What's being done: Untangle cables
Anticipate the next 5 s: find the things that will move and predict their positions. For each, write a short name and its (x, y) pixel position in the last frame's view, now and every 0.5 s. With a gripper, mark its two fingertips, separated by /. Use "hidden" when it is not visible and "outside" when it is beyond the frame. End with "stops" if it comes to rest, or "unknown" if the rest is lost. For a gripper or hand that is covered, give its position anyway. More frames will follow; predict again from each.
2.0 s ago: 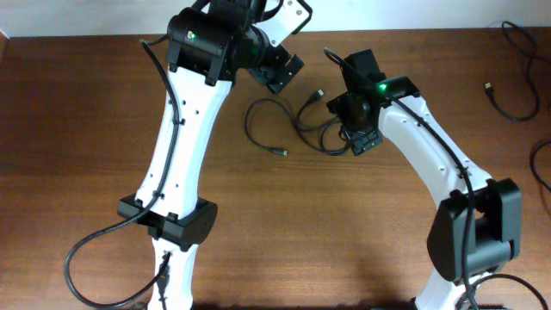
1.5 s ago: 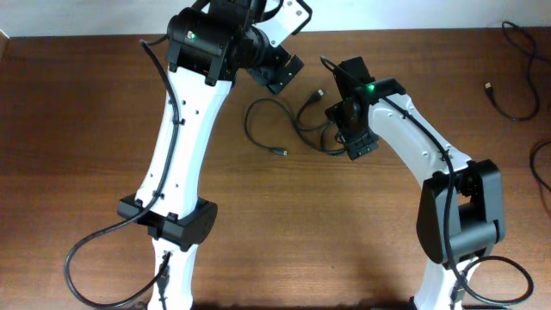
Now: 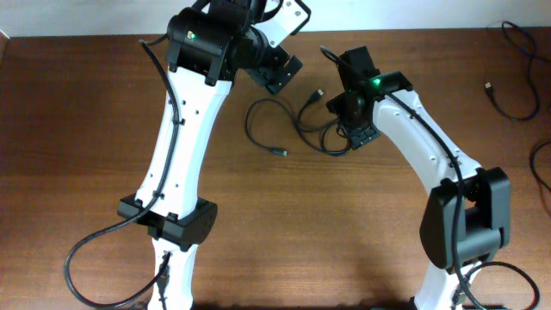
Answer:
black tangled cable: (301, 127) (302, 127) (306, 120) (310, 103) (361, 94) (403, 90) (412, 80) (411, 88) (409, 100) (389, 94) (345, 71)
robot's left gripper: (254, 36)/(290, 71) (254, 36)/(290, 71) (254, 36)/(290, 71) (254, 36)/(290, 71) (282, 26)/(316, 62) (348, 16)/(365, 59) (373, 14)/(381, 60) (384, 24)/(394, 70) (402, 28)/(410, 73) (418, 56)/(418, 60) (352, 37)/(352, 37)
robot's right gripper: (338, 115)/(353, 139) (339, 109)/(353, 131) (336, 106)/(346, 115) (339, 100)/(339, 100) (377, 34)/(378, 34) (439, 28)/(439, 28) (447, 26)/(448, 26) (456, 30)/(457, 30) (450, 47)/(450, 47) (444, 50)/(444, 50) (470, 46)/(470, 46)

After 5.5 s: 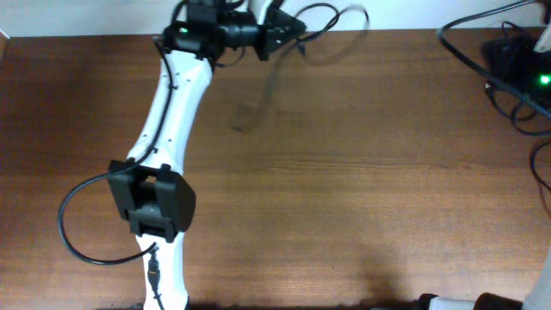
black tangled cable: (303, 50) (338, 56) (323, 59) (331, 68) (335, 64) (328, 57) (326, 51) (324, 45) stops
robot's left gripper: (306, 29)/(306, 29) (335, 35)/(335, 35) (334, 16)/(334, 16) (329, 17)/(329, 17) (332, 18)/(332, 18) outside outside outside stops
robot's right gripper: (479, 47)/(486, 48) (380, 46)/(402, 42) (355, 42)/(375, 35) (360, 30)/(379, 23) (333, 27)/(347, 22) outside outside outside outside outside outside

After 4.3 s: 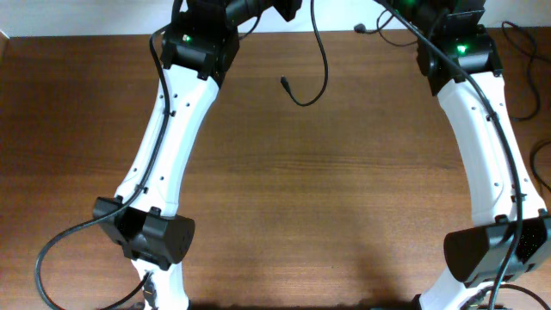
black tangled cable: (323, 46) (325, 46) (326, 46) (292, 38) (325, 43) (337, 46) (337, 47) (334, 48) (328, 50) (325, 51) (331, 52)

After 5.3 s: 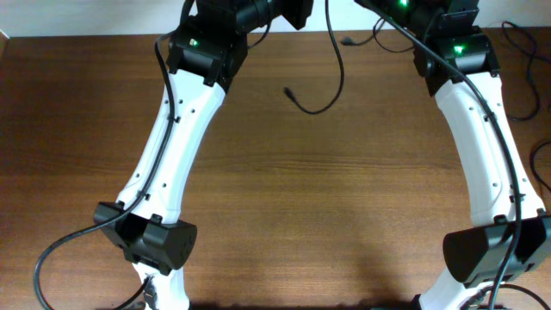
black tangled cable: (335, 52) (310, 45) (321, 48) (341, 52) (327, 47) (314, 53) (291, 41) (284, 39) (322, 50) (338, 59) (334, 64)
robot's left gripper: outside outside outside outside outside outside outside outside outside (322, 3)/(322, 3) (325, 8)/(325, 8)
robot's right gripper: outside outside outside outside outside outside outside outside (353, 13)/(360, 11) (354, 15)/(363, 10) (361, 3)/outside

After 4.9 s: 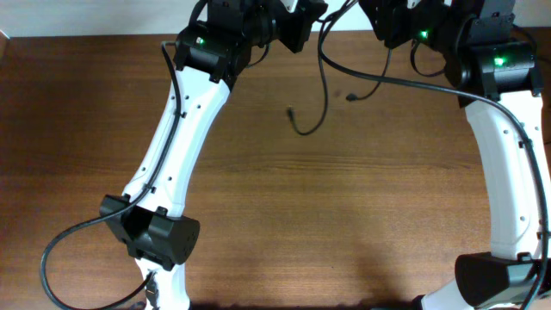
black tangled cable: (334, 64) (336, 69) (349, 77) (353, 78) (351, 74) (373, 84) (382, 71) (484, 60) (426, 59) (406, 69) (403, 77)
robot's left gripper: (324, 8)/(324, 8) (336, 14)/(336, 14) (341, 28)/(341, 28) (344, 31)/(344, 31) (345, 28)/(345, 28) (363, 42)/(363, 42) (332, 74)/(332, 74) (284, 85)/(284, 85) (296, 74)/(296, 74) (368, 26)/(369, 27) (391, 57)/(393, 59)
robot's right gripper: (360, 2)/outside (355, 32)/(377, 7) (381, 10)/(382, 10) (380, 16)/(384, 11) (369, 21)/(388, 8) (380, 4)/(381, 4) outside outside outside (413, 3)/(414, 3) (416, 1)/(416, 1)

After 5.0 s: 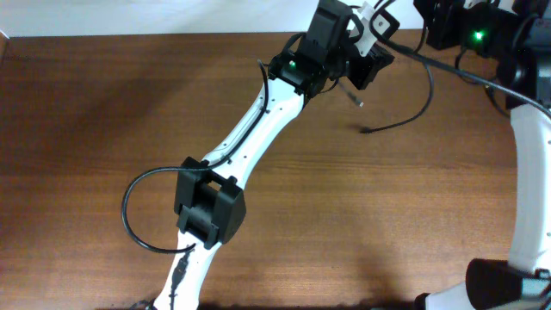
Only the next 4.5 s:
black tangled cable: (403, 77) (412, 77) (405, 74) (401, 71) (399, 73) (382, 91) (369, 105) stops
robot's left gripper: (391, 57)/(393, 59) (404, 37)/(406, 39) (410, 18)/(412, 20) (404, 8)/(404, 8) (408, 5)/(408, 5) (359, 35)/(359, 35) (343, 33)/(343, 33) (314, 13)/(314, 13) (308, 29)/(308, 29) (307, 35)/(307, 35)
robot's right gripper: (416, 1)/(416, 1) (430, 1)/(430, 1) (418, 1)/(418, 1) outside outside (460, 12)/(460, 11) (448, 15)/(449, 14) (409, 55)/(430, 63) (381, 100)/(396, 92) (382, 106)/(395, 96)

